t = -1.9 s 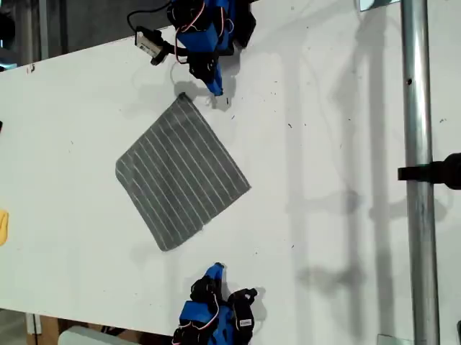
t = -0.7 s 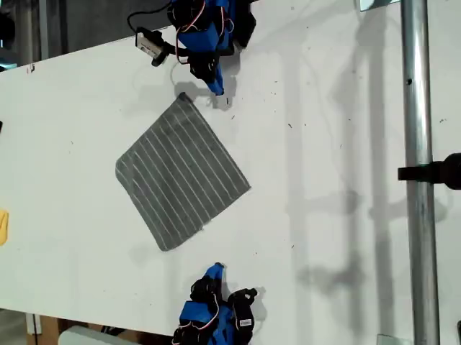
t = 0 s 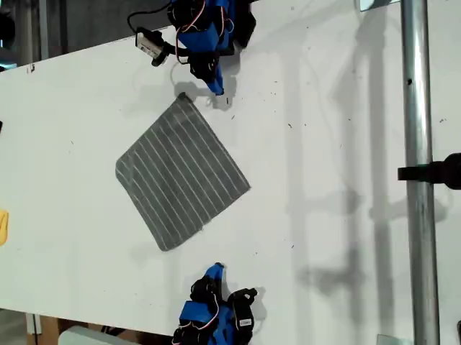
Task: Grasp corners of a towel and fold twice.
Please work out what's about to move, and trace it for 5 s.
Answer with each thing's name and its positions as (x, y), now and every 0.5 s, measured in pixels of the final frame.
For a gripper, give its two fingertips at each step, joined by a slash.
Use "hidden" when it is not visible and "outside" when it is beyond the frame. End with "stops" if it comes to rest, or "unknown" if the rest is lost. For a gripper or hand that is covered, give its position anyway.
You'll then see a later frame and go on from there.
robot's left gripper: (220, 265)/(220, 265) (220, 262)/(220, 262) (219, 245)/(219, 245) (225, 210)/(225, 210) (223, 199)/(223, 199) (227, 196)/(227, 196) (226, 195)/(226, 195) (226, 197)/(226, 197) (227, 196)/(227, 194) (233, 177)/(238, 166) (230, 171)/(231, 166)
robot's right gripper: (218, 93)/(218, 93) (210, 93)/(210, 93) (182, 95)/(182, 95) (148, 98)/(148, 97) (155, 88)/(153, 59) (172, 91)/(170, 64) (181, 93)/(180, 67) (183, 101)/(183, 91) (184, 105)/(184, 105) (185, 107)/(185, 107) (186, 108)/(186, 108)

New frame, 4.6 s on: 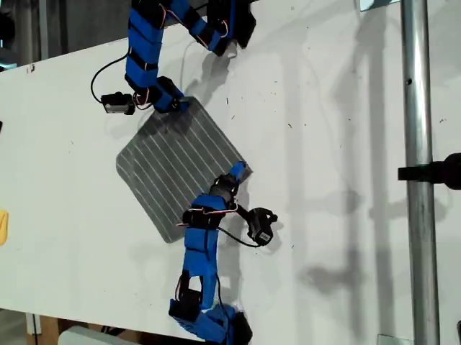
gray striped towel: (181, 166) (182, 167) (182, 168) (185, 173) (194, 187) (201, 195) stops
robot's left gripper: (235, 174)/(240, 163) (229, 170)/(230, 164) (233, 165)/(233, 165) (236, 182)/(236, 181) (249, 213)/(249, 213) (248, 239)/(248, 239) (233, 248)/(234, 239) (227, 246)/(235, 230) (241, 232)/(250, 215) (251, 228)/(260, 211) (254, 228)/(256, 224)
robot's right gripper: (185, 107)/(185, 107) (186, 108)/(186, 108) (186, 109)/(186, 109) (193, 116)/(193, 116) (219, 136)/(219, 136) (224, 136)/(224, 136) (222, 137)/(222, 137) (222, 138)/(222, 138) (223, 140)/(223, 140) stops

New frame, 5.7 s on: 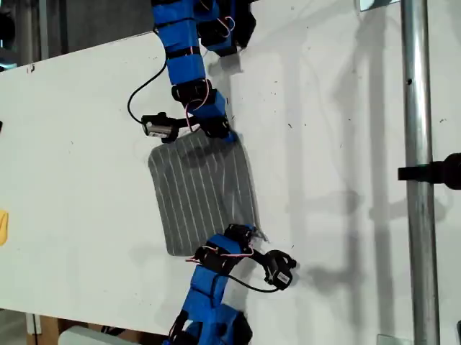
gray striped towel: (205, 193) (206, 193) (207, 194) (203, 195) (194, 198) (198, 196) (200, 199) (203, 207) (206, 214) (209, 219) (212, 223)
robot's left gripper: (254, 232)/(254, 232) (272, 250)/(273, 249) (245, 246)/(245, 245) (201, 245)/(201, 245) (189, 253)/(189, 253) (207, 249)/(207, 249) (217, 251)/(217, 245) (215, 263)/(216, 256) (212, 284)/(212, 275) (219, 283)/(218, 278) (232, 284)/(231, 281)
robot's right gripper: (230, 138)/(230, 137) (258, 135)/(258, 135) (225, 140)/(225, 140) (174, 151)/(174, 151) (156, 159)/(156, 159) (186, 146)/(186, 146) (196, 146)/(196, 146) (195, 144)/(194, 136) (189, 122)/(187, 107) (190, 94)/(192, 78) (198, 93)/(202, 78)

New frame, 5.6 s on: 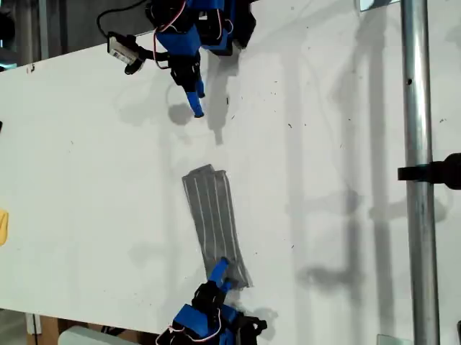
gray striped towel: (215, 227) (215, 227) (216, 228) (216, 229) (215, 225) (206, 191) (202, 173) stops
robot's left gripper: (229, 277)/(229, 262) (212, 278)/(211, 259) (221, 291)/(221, 290) (228, 285)/(228, 284) (228, 284)/(228, 284) (227, 284)/(227, 284) (227, 283)/(227, 283) (233, 275)/(233, 275) (238, 269)/(238, 269) stops
robot's right gripper: (200, 101)/(203, 85) (200, 131)/(199, 115) (191, 157)/(191, 156) (199, 190)/(199, 190) (213, 186)/(213, 186) (202, 149)/(202, 149) (193, 138)/(193, 137) (186, 94)/(186, 94) (205, 85)/(205, 85) (205, 90)/(206, 86) (180, 101)/(176, 77)

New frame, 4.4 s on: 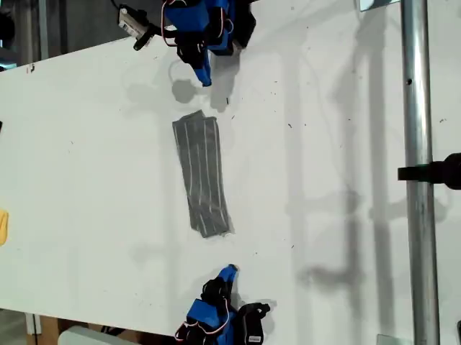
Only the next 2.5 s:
gray striped towel: (202, 173) (202, 173) (202, 173) (202, 173) (204, 163) (205, 153)
robot's right gripper: (206, 86)/(206, 85) (183, 99)/(180, 76) (181, 107)/(175, 83) (189, 113)/(182, 91) (195, 137)/(189, 121) (200, 117)/(200, 116)

